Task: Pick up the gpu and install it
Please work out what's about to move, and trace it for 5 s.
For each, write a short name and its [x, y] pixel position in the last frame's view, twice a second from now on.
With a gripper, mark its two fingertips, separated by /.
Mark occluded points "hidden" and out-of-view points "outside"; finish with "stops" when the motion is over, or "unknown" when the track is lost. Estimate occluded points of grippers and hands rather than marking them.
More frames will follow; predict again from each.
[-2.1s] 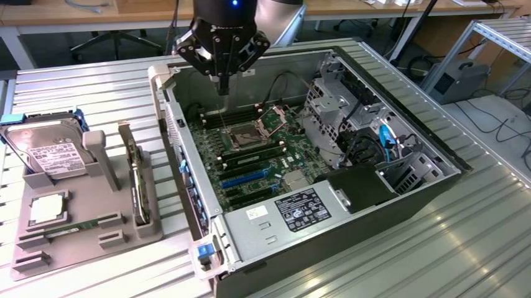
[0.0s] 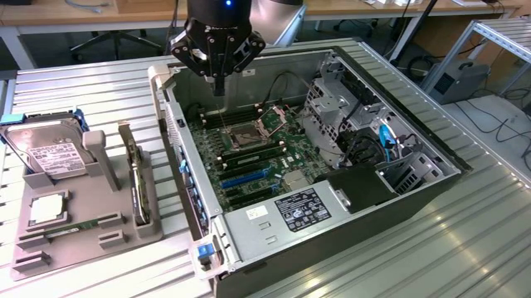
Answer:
gripper: [218, 92]/[218, 92] [216, 92]/[216, 92] [214, 93]/[214, 93] [213, 93]/[212, 93] [212, 93]/[212, 93] [210, 93]/[210, 93] [208, 94]/[208, 94] [207, 94]/[206, 94] [205, 94]/[205, 94] stops

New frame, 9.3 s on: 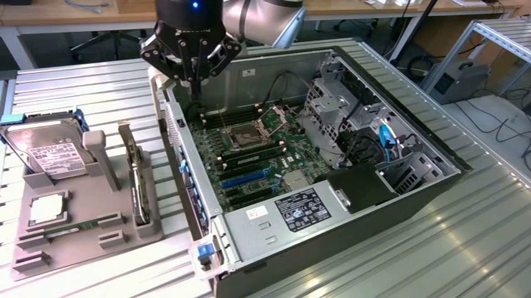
gripper: [196, 96]/[196, 96] [195, 97]/[194, 97] [193, 97]/[193, 97] [192, 97]/[192, 97] [191, 97]/[191, 97] [190, 97]/[189, 97] [189, 98]/[189, 98] [188, 98]/[188, 98] stops

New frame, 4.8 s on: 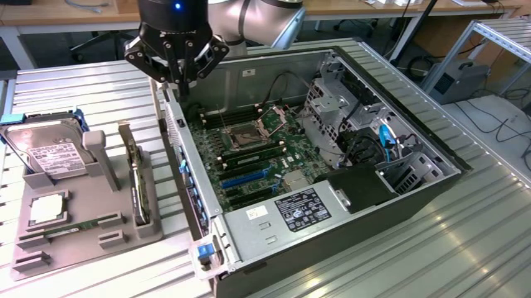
gripper: [184, 98]/[184, 98] [183, 99]/[182, 99] [181, 99]/[181, 99] [180, 99]/[180, 99] [179, 99]/[179, 99] [179, 100]/[178, 100] [178, 100]/[177, 100] [177, 100]/[176, 100] stops

